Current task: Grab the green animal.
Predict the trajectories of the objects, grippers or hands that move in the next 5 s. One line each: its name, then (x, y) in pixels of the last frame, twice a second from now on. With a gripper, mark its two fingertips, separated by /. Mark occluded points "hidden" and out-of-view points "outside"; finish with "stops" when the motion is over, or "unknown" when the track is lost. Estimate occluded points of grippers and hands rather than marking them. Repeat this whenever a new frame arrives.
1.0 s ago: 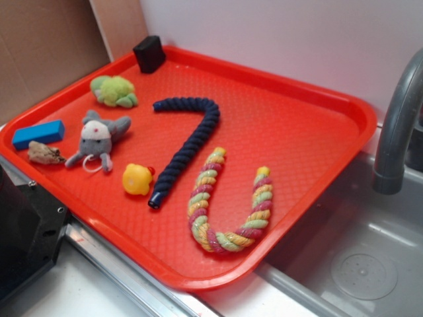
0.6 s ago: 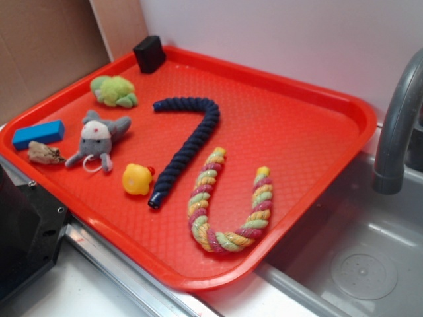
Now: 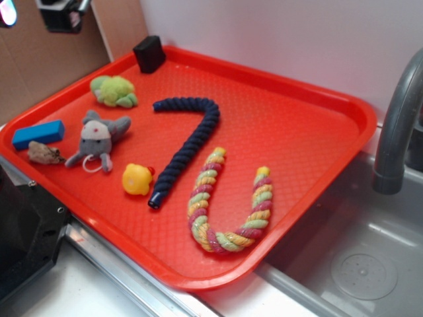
green plush turtle: (114, 91) (114, 91) (114, 91) (109, 93) (108, 93) (115, 87) (120, 83) stops
black robot gripper: (11, 26)/(50, 31) (69, 57)/(107, 51) (92, 75)/(127, 64) (88, 102)/(121, 87) (83, 102)/(116, 87) (113, 101)/(135, 92) (119, 77)/(133, 73) (90, 19)/(101, 17) (89, 8)/(119, 0) (89, 57)/(116, 35) (98, 80)/(123, 55)

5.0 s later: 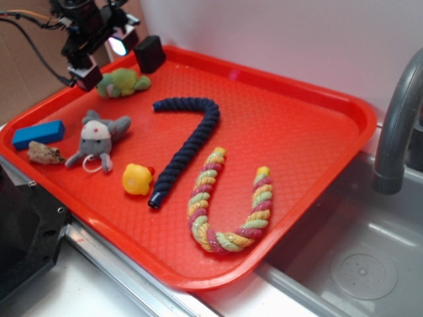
green plush turtle: (122, 83) (122, 83) (122, 83) (122, 84) (124, 86) (115, 86) (106, 90) (106, 90) (106, 90) (110, 90) (103, 58)
black robot gripper: (98, 80)/(123, 55) (95, 71)/(123, 56) (92, 61)/(123, 57) (108, 65)/(133, 73) (135, 79)/(149, 98) (133, 81)/(142, 94) (121, 59)/(129, 65) (77, 64)/(94, 67) (79, 85)/(111, 78) (95, 91)/(121, 88) (92, 54)/(111, 57)

